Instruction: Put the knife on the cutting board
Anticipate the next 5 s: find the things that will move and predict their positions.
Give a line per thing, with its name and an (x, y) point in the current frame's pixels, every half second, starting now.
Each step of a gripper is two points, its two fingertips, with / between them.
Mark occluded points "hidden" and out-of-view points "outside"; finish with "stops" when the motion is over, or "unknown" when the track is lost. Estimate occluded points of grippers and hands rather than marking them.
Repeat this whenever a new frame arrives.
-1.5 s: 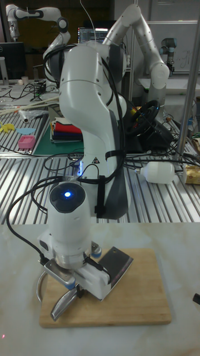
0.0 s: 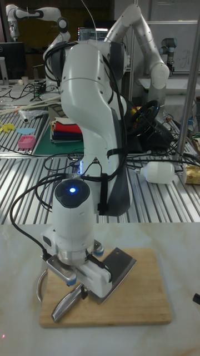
robot gripper: (76, 291)/(84, 298) (71, 283)/(86, 293) (66, 275)/(88, 287) (62, 267)/(91, 282) (63, 263)/(87, 275) (65, 260)/(83, 268) (67, 256)/(80, 262) (69, 252)/(76, 255) (70, 249)/(74, 250) (69, 247)/(73, 248) (68, 245)/(72, 246)

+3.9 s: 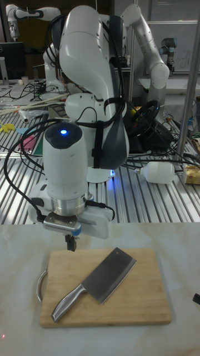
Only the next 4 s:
robot gripper: (70, 250)/(74, 251) (69, 247)/(73, 248) (68, 245)/(72, 246) (68, 243)/(72, 244) (66, 244)/(70, 245) (75, 242)/(79, 242) (84, 236)/(88, 236) (93, 228)/(97, 228) (102, 220)/(106, 220)

